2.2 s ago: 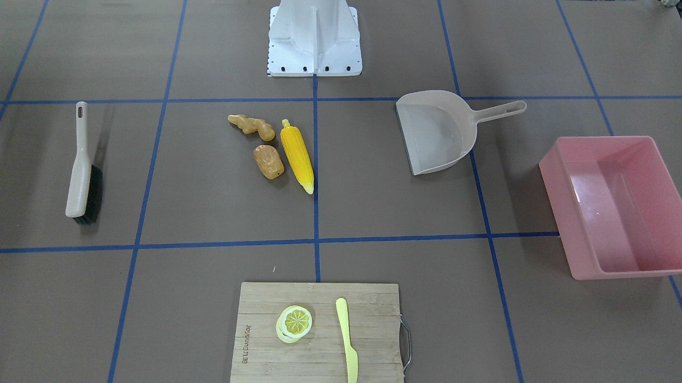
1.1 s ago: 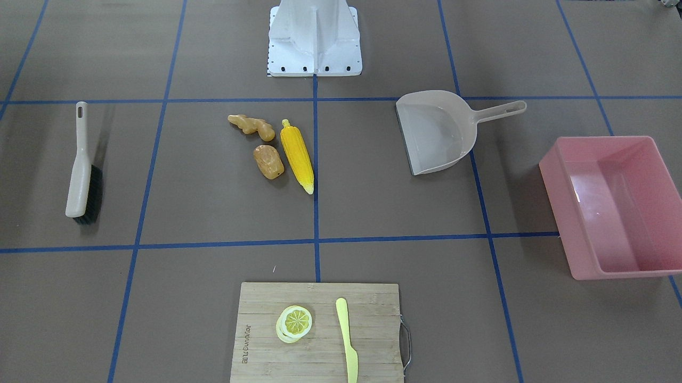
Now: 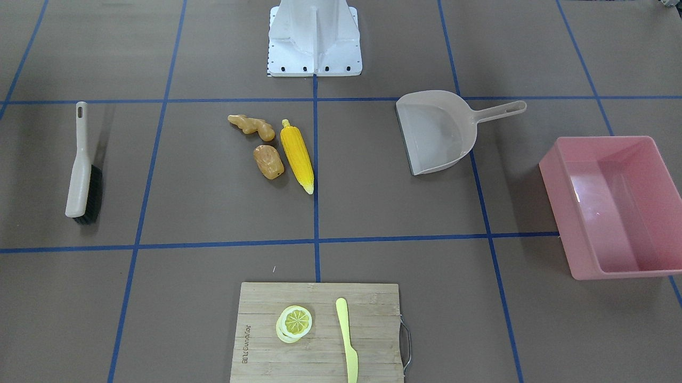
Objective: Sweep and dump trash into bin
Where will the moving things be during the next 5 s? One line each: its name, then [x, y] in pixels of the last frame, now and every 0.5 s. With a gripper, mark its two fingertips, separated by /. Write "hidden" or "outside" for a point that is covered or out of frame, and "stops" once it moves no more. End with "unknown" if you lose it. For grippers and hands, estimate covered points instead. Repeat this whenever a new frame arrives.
white brush with black bristles: [82, 176] [82, 176] [82, 176] [82, 176] [82, 176] [82, 176] [82, 176] [81, 176] [81, 177] [65, 180] [47, 185]
robot's left gripper: outside outside outside/[666, 119] [660, 127]/[615, 116] [576, 117]/[534, 96] [540, 108]/[509, 81] [526, 128]/[503, 99] [505, 129]/[487, 101] [506, 131]/[491, 103] [506, 137]/[493, 109] [504, 139]/[493, 113]
robot's right gripper: outside [8, 144]/outside [77, 129]/[33, 133] [98, 120]/[56, 123] [100, 122]/[59, 124] [102, 129]/[62, 131] [104, 134]/[68, 137] [102, 135]/[74, 137] [96, 137]/[83, 137] [89, 144]/[78, 144] [74, 144]/[62, 144]

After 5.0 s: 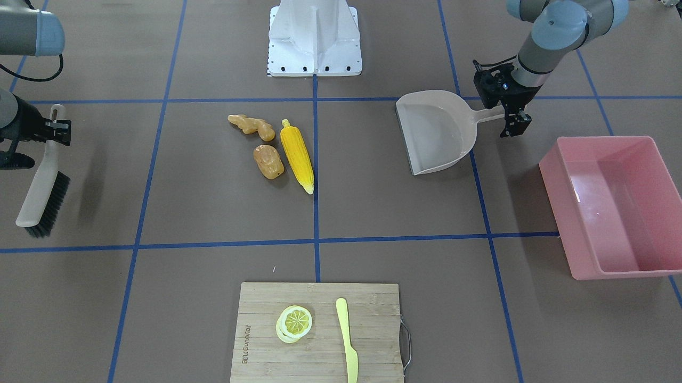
white brush with black bristles: [46, 185] [44, 181] [65, 177] [88, 172] [86, 161] [86, 148] [117, 132] [147, 121] [176, 115] [205, 110] [216, 108]
beige dustpan: [442, 129] [441, 132] [432, 128] [423, 124] [394, 143] [368, 160] [358, 153] [352, 149] stops
robot's left gripper: [504, 139]/[493, 113] [493, 127]/[491, 121] [490, 118]/[490, 118] [474, 120]/[474, 120] [446, 137]/[446, 137] [422, 153]/[422, 153] [407, 145]/[407, 145] [404, 143]/[404, 143] stops
robot's right gripper: [73, 143]/[61, 144] [74, 137]/[62, 138] [90, 135]/[79, 137] [116, 124]/[106, 128] [107, 113]/[99, 116] [110, 102]/[102, 106] [133, 86]/[126, 90] [182, 71]/[175, 75] [207, 71]/[200, 74] [212, 69]/[205, 73] [215, 66]/[208, 70]

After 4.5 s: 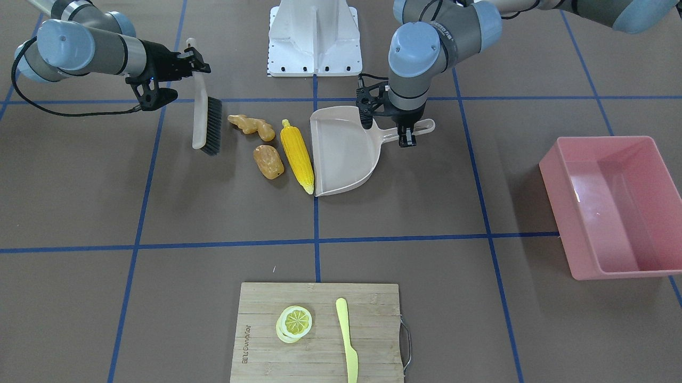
white brush with black bristles: [205, 110] [216, 108] [227, 106] [242, 107] [266, 116] [282, 122] [297, 127] [312, 132] [278, 148] [241, 165] [240, 170]
yellow corn cob: [297, 156] [297, 156] [297, 156] [299, 156] [305, 155] [317, 158] [328, 161] [340, 165] [341, 169] stops
brown potato: [269, 162] [269, 162] [269, 162] [271, 164] [279, 171] [281, 174] [282, 177] stops
ginger root: [252, 127] [254, 127] [256, 128] [264, 129] [286, 130] [303, 129] [320, 129] [337, 129] [336, 132] [334, 136] [334, 138]
robot's right gripper: [212, 70]/[205, 73] [215, 66]/[208, 70] [225, 67]/[217, 71] [248, 70]/[241, 73] [274, 82]/[266, 85] [294, 87]/[286, 90] [313, 92]/[305, 95] [320, 92]/[312, 95] [298, 95]/[289, 98] [254, 119]/[246, 123] [236, 131]/[229, 136]

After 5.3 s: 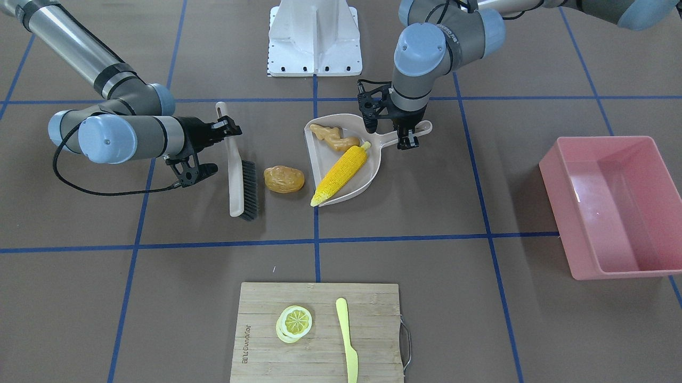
white brush with black bristles: [240, 173] [260, 167] [280, 160] [297, 153] [307, 145] [297, 147] [276, 158] [237, 181] [157, 217] [77, 253] [38, 264]
beige dustpan: [347, 154] [347, 154] [347, 154] [347, 154] [347, 154] [344, 156] [337, 160] [342, 165] [403, 179] [463, 192] [537, 181]
yellow corn cob: [341, 174] [341, 174] [342, 174] [342, 175] [343, 175] [340, 178] [335, 180] [343, 185] [413, 198] [483, 210] [560, 194]
brown potato: [283, 180] [295, 175] [307, 170] [319, 164] [331, 155] [329, 157] [322, 160] [327, 166] [387, 181] [447, 195] [524, 188]
ginger root: [334, 138] [334, 138] [334, 138] [334, 137] [336, 133] [330, 134] [321, 137] [323, 143] [371, 159] [418, 175] [488, 167]
robot's left gripper: [400, 145]/[400, 145] [400, 145]/[400, 145] [400, 144]/[400, 144] [400, 144]/[400, 144] [399, 144]/[399, 144] [396, 144]/[396, 144] [391, 147]/[391, 147] [381, 149]/[381, 149] [388, 154]/[388, 154] [460, 159]/[460, 159] [555, 148]/[555, 148]
robot's right gripper: [243, 130]/[236, 135] [265, 127]/[258, 131] [284, 121]/[276, 124] [301, 113]/[293, 117] [313, 106]/[304, 110] [307, 103]/[299, 106] [290, 112]/[282, 115] [258, 133]/[249, 135] [189, 175]/[180, 175] [113, 212]/[104, 214] [84, 222]/[75, 223]

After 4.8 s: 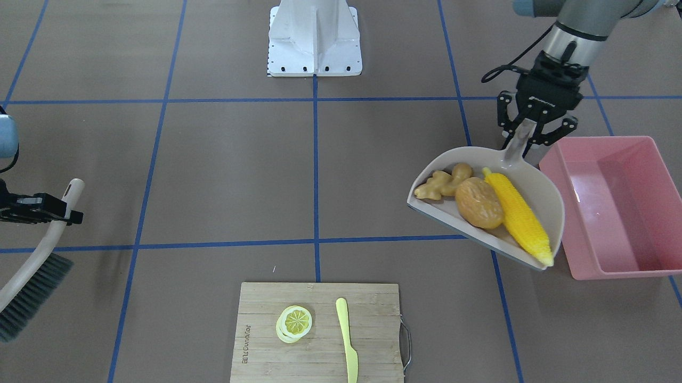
white brush with black bristles: [35, 272] [40, 256] [45, 238] [42, 208] [40, 179] [64, 155] [81, 146] [98, 137] [108, 138] [112, 144] [117, 150]
beige dustpan: [494, 199] [583, 161] [663, 127] [667, 115] [671, 103] [675, 111] [667, 119] [659, 127] [658, 124] [660, 115] [663, 106]
yellow corn cob: [519, 216] [603, 170] [680, 127] [681, 114] [681, 101] hidden hidden [659, 153] [652, 178] [641, 216] [630, 254]
brown potato: [478, 203] [574, 171] [660, 140] [667, 128] [673, 115] [672, 128] [652, 145] [631, 162] [618, 184] [608, 209] [597, 234]
ginger root: [443, 183] [536, 150] [621, 119] [634, 107] [646, 95] [651, 104] [638, 114] [625, 124] [610, 142] [594, 164] [579, 186]
robot's left gripper: [511, 156]/[511, 156] [594, 131]/[594, 131] [655, 84]/[655, 84] [678, 67]/[678, 67] outside outside outside outside outside outside outside
robot's right gripper: [92, 220]/[83, 222] [86, 214]/[77, 215] [100, 189]/[89, 188] [75, 173]/[62, 174] [58, 133]/[45, 135] [88, 106]/[76, 106] [102, 91]/[91, 91] [113, 95]/[103, 95] [128, 104]/[117, 105] [132, 108]/[121, 108] [135, 112]/[123, 112]

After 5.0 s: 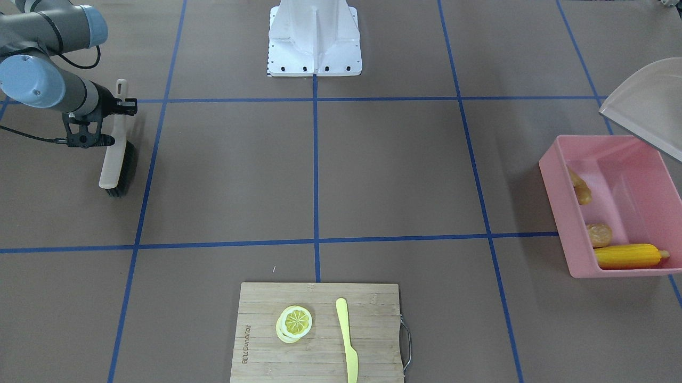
beige dustpan: [663, 105] [656, 112] [650, 119] [577, 128] [489, 138] [411, 149] [413, 167] [415, 181] stops
robot's left gripper: outside outside outside [621, 118]/[621, 118] [500, 138]/[500, 138] [467, 141]/[467, 141] [467, 163]/[467, 163] [468, 174]/[468, 172] [474, 177]/[456, 146] [533, 174]/[495, 153] [663, 170]/[612, 163]
robot's right gripper: [135, 112]/[124, 113] [147, 113]/[115, 114] [118, 128]/[80, 127] [30, 159]/outside outside outside outside outside stops

